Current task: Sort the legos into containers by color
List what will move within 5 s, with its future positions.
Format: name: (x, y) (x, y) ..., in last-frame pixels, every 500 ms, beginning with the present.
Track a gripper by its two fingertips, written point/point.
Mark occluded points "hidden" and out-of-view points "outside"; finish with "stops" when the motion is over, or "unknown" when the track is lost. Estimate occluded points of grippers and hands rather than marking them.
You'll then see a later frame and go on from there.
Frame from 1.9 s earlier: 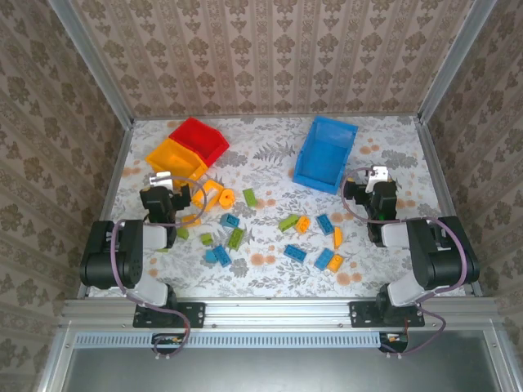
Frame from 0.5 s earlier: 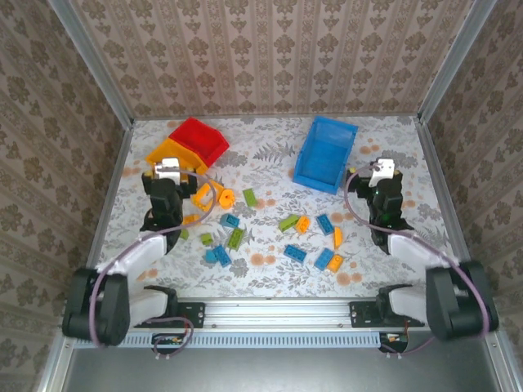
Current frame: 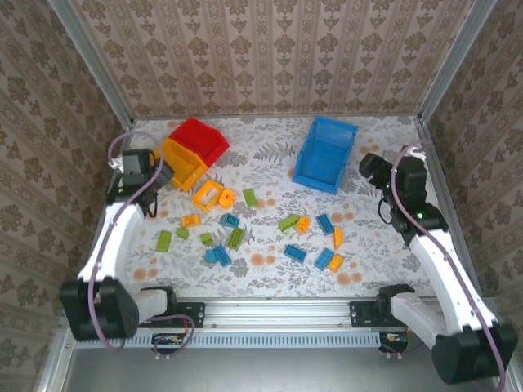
yellow bin: (177, 163) (178, 163) (180, 164) (201, 169) (222, 176) (224, 171) (223, 165) stops
red bin: (199, 141) (199, 141) (203, 143) (230, 157) (256, 170) (260, 168) (260, 164) stops
blue bin: (325, 154) (325, 154) (325, 154) (325, 154) (325, 154) (321, 158) (314, 161) stops
orange lego window frame: (208, 195) (208, 195) (208, 195) (211, 204) (216, 214) stops
round orange lego piece: (227, 198) (227, 198) (227, 198) (234, 205) (238, 211) stops
robot's left gripper: (138, 188)/(160, 169) (153, 186)/(169, 173) (166, 180)/(172, 176) (181, 180)/(184, 179) (208, 186)/(211, 186) (207, 180)/(210, 180) (207, 170)/(209, 170) (206, 170)/(211, 170) (199, 164)/(213, 163) (193, 160)/(208, 157) (221, 201)/(234, 200)
robot's right gripper: (370, 158)/(392, 171) (339, 170)/(362, 178) (335, 167)/(356, 174) (338, 163)/(359, 168) (336, 166)/(351, 168) (340, 169)/(343, 169) (332, 170)/(336, 170) (329, 171)/(336, 170) (328, 164)/(340, 164) (325, 158)/(338, 158) (322, 214)/(336, 215)

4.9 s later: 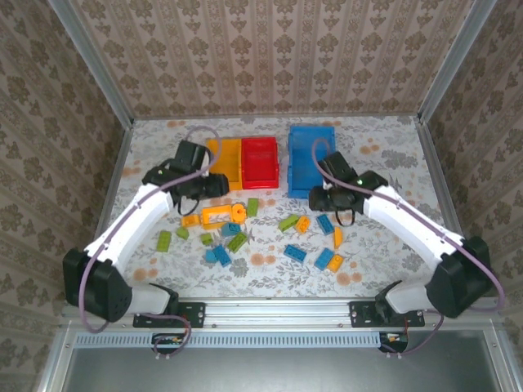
curved orange lego brick: (337, 238) (337, 238) (338, 236) (327, 216) (310, 182) (310, 182) (314, 182) stops
robot's left gripper: (210, 190)/(224, 187) (251, 216)/(263, 219) (261, 218)/(274, 221) (264, 209)/(276, 212) (254, 202)/(267, 204) (254, 210)/(266, 213) (258, 216)/(268, 220) (278, 237)/(288, 247) (291, 247)/(296, 266) (293, 247)/(294, 266) (297, 249)/(297, 256)
robot's right gripper: (315, 201)/(327, 201) (331, 234)/(345, 236) (335, 241)/(344, 243) (332, 212)/(336, 212) (310, 183)/(313, 183) (307, 180)/(317, 181) (311, 168)/(322, 169) (326, 215)/(340, 215) (338, 219)/(355, 220) (343, 223)/(360, 227) (340, 222)/(357, 226)

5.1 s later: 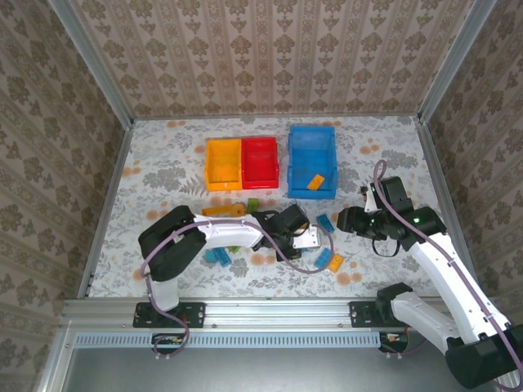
green lego brick: hidden (288, 222) (288, 222) (288, 222) (288, 222) (288, 222) (278, 205) (264, 183) (256, 170) hidden hidden
robot's left gripper: (296, 246)/(297, 252) (229, 190)/(236, 192) (216, 170)/(223, 170) (217, 176)/(230, 175) (222, 188)/(238, 188) (221, 208)/(238, 211) (217, 212)/(233, 215) (203, 214)/(221, 213) (196, 216)/(212, 212) (200, 218)/(213, 216) (224, 235)/(239, 240)
robot's right gripper: (340, 222)/(356, 226) (300, 213)/(314, 211) (274, 189)/(287, 188) (280, 196)/(293, 195) (277, 221)/(291, 225) (278, 220)/(290, 230) (280, 222)/(284, 224) (251, 173)/(255, 175) (254, 170)/(261, 172) (251, 172)/(262, 173) (267, 194)/(280, 192)

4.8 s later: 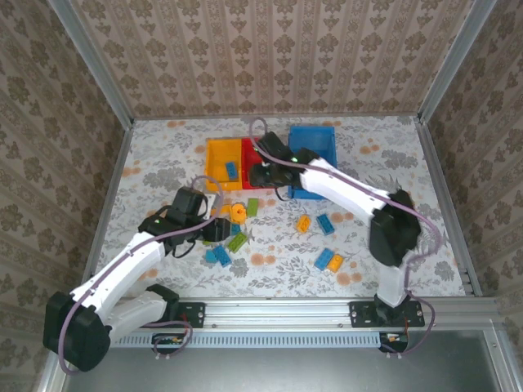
orange lego window frame: (217, 216) (217, 216) (217, 216) (217, 216) (217, 216) (217, 216) (217, 216) (217, 216) (216, 218) (236, 198) (270, 163)
green lego brick: (237, 243) hidden hidden hidden (260, 163) (264, 166) (268, 169) stops
robot's left gripper: (213, 227)/(227, 228) (228, 239)/(244, 246) (235, 242)/(242, 245) (249, 168)/(256, 168) (255, 163)/(265, 162) (254, 165)/(262, 162) (198, 188)/(205, 185) (174, 219)/(182, 215) (172, 230)/(182, 225) (172, 230)/(182, 225) (183, 212)/(193, 209)
robot's right gripper: (256, 178)/(268, 178) (276, 220)/(291, 216) (276, 213)/(291, 210) (282, 196)/(297, 194) (285, 190)/(301, 189) (282, 194)/(298, 192) (231, 214)/(244, 206) (216, 212)/(225, 201) (215, 212)/(220, 204) (219, 211)/(220, 210) (235, 182)/(235, 182)

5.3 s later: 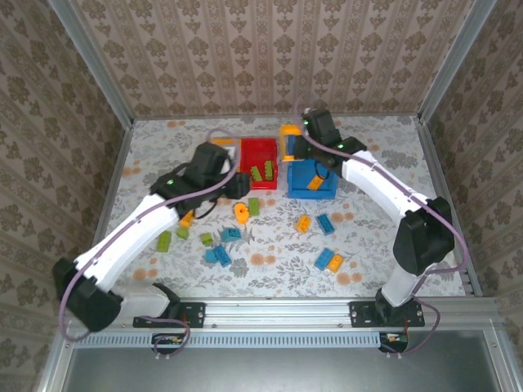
orange lego window frame: (290, 143) (297, 151) (305, 159) (311, 166) stops
teal lego brick: (230, 234) (230, 234) (230, 234) (230, 234) (230, 234) (230, 234) (230, 233) (224, 224) (217, 182) (217, 171) (216, 174)
robot's left gripper: (234, 181)/(246, 182) (293, 164)/(308, 171) (279, 182)/(292, 189) (252, 199)/(267, 205) (215, 227)/(232, 217) (228, 244)/(234, 221) (232, 239)/(235, 221) (225, 231)/(226, 223) (215, 180)/(219, 172) (215, 168)/(222, 164) (213, 169)/(225, 163)
robot's right gripper: (300, 144)/(301, 144) (318, 146)/(319, 147) (314, 155)/(316, 155) (306, 149)/(315, 151) (274, 176)/(289, 173) (270, 209)/(286, 200) (270, 212)/(286, 203) (269, 212)/(284, 204) (264, 196)/(280, 189) (260, 186)/(278, 181) (257, 198)/(275, 193)

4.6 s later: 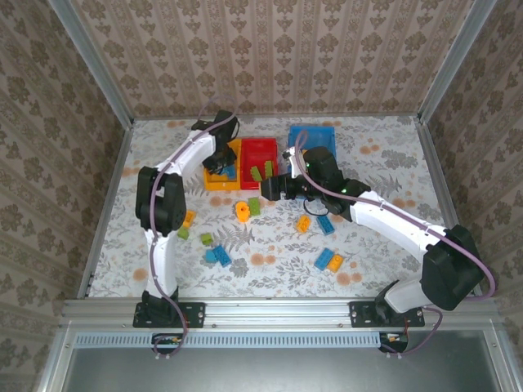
round orange lego piece: (243, 212) (243, 212) (243, 212) (243, 212) (243, 217) (244, 227) stops
green lego brick: (254, 207) (254, 207) (254, 207) (254, 207) (254, 207) (255, 207) (256, 207) (255, 193) (257, 161) stops
robot's left gripper: (214, 170)/(223, 166) (211, 167)/(223, 161) (200, 192)/(215, 188) (199, 199)/(213, 196) (200, 202)/(214, 198) (200, 203)/(214, 200) (202, 204)/(216, 201) (206, 203)/(219, 200) (208, 200)/(222, 196) (208, 200)/(222, 196) (202, 205)/(216, 201)
robot's right gripper: (260, 186)/(278, 181) (256, 202)/(273, 197) (250, 200)/(262, 199) (249, 201)/(263, 200) (246, 202)/(260, 202) (251, 209)/(266, 207) (254, 210)/(266, 208) (255, 194)/(263, 193) (253, 161)/(261, 161) (250, 163)/(264, 162) (238, 157)/(253, 153)

